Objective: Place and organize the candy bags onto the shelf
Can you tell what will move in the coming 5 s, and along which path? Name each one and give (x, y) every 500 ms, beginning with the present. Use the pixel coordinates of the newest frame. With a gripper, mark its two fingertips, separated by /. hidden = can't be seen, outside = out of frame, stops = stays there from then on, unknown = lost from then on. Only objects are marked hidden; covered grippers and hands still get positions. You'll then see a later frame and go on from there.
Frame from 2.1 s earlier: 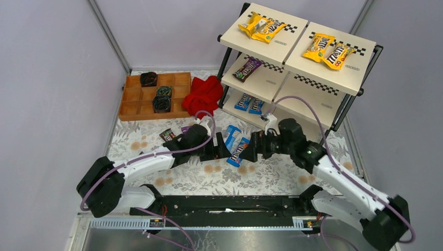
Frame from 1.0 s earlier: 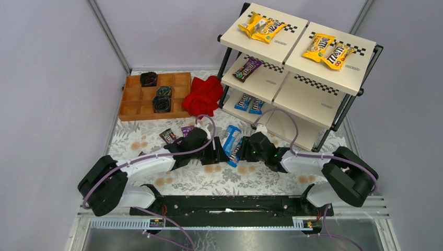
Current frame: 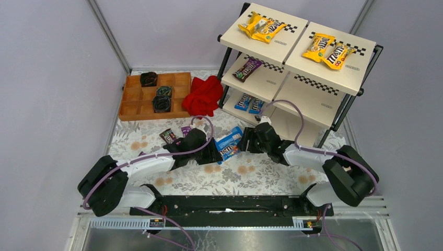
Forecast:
blue M&M's bag: (230, 150) (230, 150) (229, 150) (229, 150) (231, 149) (240, 140) (261, 116) hidden (291, 98) (283, 110) (274, 122)
robot's left gripper: (214, 160)/(222, 159) (214, 160)/(220, 159) (215, 158)/(218, 158) (215, 157)/(218, 157) (209, 157)/(217, 156) (194, 122)/(209, 120) (185, 102)/(203, 102) (178, 106)/(196, 106) stops
robot's right gripper: (237, 145)/(248, 146) (232, 145)/(241, 145) (230, 148)/(238, 148) (230, 149)/(234, 149) (233, 147)/(235, 147) (243, 139)/(245, 138) (277, 110)/(280, 107) (286, 99)/(288, 97) (287, 92)/(288, 90) (251, 119)/(251, 116) (263, 134)/(263, 132)

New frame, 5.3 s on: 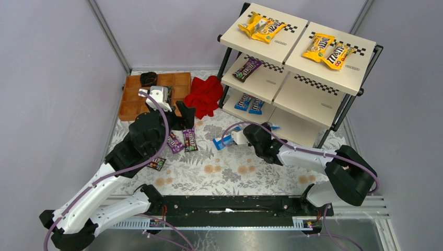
blue M&M's bag: (269, 129) (272, 124) (274, 122) (275, 122) (276, 122) (277, 121) (278, 121) (278, 121) (280, 120) (283, 119) (284, 119)
robot's right gripper: (265, 126)/(265, 123) (271, 120)/(271, 117) (264, 133)/(268, 116) (253, 138)/(260, 125) (262, 132)/(265, 126) (271, 131)/(271, 131) (271, 133)/(274, 126) (264, 133)/(269, 123) (273, 130)/(273, 129) (281, 126)/(281, 126) (280, 129)/(284, 119)

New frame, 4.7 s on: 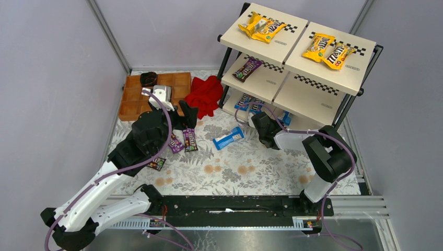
blue candy bag with white label: (228, 138) (228, 138) (228, 138) (228, 138) (228, 138) (229, 137) (230, 137) (234, 137) (240, 138) hidden hidden
robot's left gripper: (178, 106)/(197, 107) (178, 107)/(197, 107) (182, 111)/(201, 110) (203, 143)/(218, 139) (195, 142)/(208, 135) (141, 102)/(159, 93) (139, 110)/(160, 103) stops
robot's right gripper: (282, 123)/(283, 122) (275, 132)/(279, 120) (254, 140)/(265, 129) (229, 145)/(245, 138) (224, 147)/(239, 141) (213, 147)/(227, 135) (216, 143)/(224, 132) (220, 140)/(221, 138) (235, 141)/(235, 141) (259, 143)/(259, 143) (294, 137)/(294, 137)

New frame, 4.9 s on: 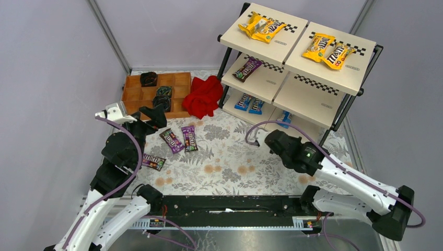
robot's left gripper: (141, 111)/(161, 104) (140, 111)/(161, 105) (141, 112)/(161, 106) (141, 112)/(161, 107) (137, 114)/(157, 108) (137, 114)/(157, 109) (137, 114)/(157, 109) (137, 115)/(157, 109) (137, 115)/(157, 109) (140, 113)/(161, 107) (150, 111)/(172, 105)
robot's right gripper: (291, 138)/(291, 138) (300, 127)/(300, 127) (295, 125)/(295, 125) (289, 139)/(289, 139) (292, 139)/(292, 139) (293, 133)/(293, 133) (292, 129)/(292, 129) (293, 133)/(292, 129) (294, 138)/(293, 124) (279, 150)/(277, 131) (231, 153)/(239, 135)

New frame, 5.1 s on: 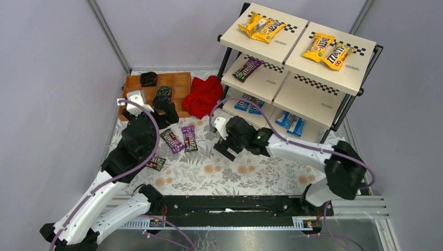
purple M&M's bag: (150, 162) (150, 162) (150, 162) (152, 161) (160, 157) (203, 151) (219, 152) (219, 151) (219, 150) (217, 149) (216, 148)
purple M&M's bag: (172, 140) (172, 140) (172, 140) (172, 140) (172, 140) (190, 132) stops
purple M&M's bag: (189, 138) (189, 138) (189, 138) (189, 138) (190, 138) (210, 127) stops
robot's left gripper: (150, 109)/(172, 102) (153, 99)/(175, 91) (140, 146)/(155, 131) (138, 169)/(144, 151) (153, 160)/(159, 149) (196, 153)/(201, 147) (208, 157)/(222, 148) (176, 105)/(194, 98) (161, 97)/(183, 93) (150, 101)/(172, 95) (147, 101)/(169, 94)
robot's right gripper: (225, 153)/(235, 136) (215, 149)/(228, 135) (224, 145)/(237, 133) (223, 152)/(236, 140) (223, 153)/(235, 141) (225, 158)/(238, 147) (234, 158)/(247, 147) (237, 156)/(245, 138) (236, 166)/(233, 146) (236, 167)/(229, 155) (222, 157)/(219, 153)

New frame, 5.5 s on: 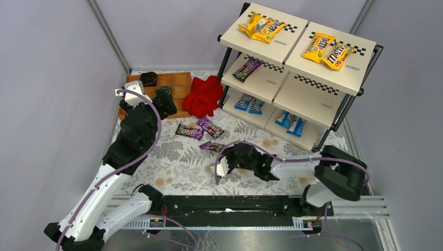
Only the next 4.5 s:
purple M&M's bag: (214, 147) (219, 137) hidden hidden (270, 82) (264, 79) (261, 75) stops
robot's left gripper: (147, 101)/(170, 94) (147, 101)/(169, 94) (162, 87)/(183, 82) (166, 92)/(187, 88) (163, 94)/(185, 90) (163, 93)/(185, 90) (162, 93)/(184, 90) (162, 94)/(185, 91) (162, 94)/(185, 91) (159, 94)/(181, 89)
robot's right gripper: (220, 150)/(220, 150) (226, 140)/(226, 140) (260, 97)/(260, 97) (275, 79)/(275, 79) (271, 78)/(271, 78) (259, 82)/(259, 82) (256, 81)/(256, 81) (252, 83)/(255, 77) (235, 100)/(252, 85) (226, 158)/(231, 138)

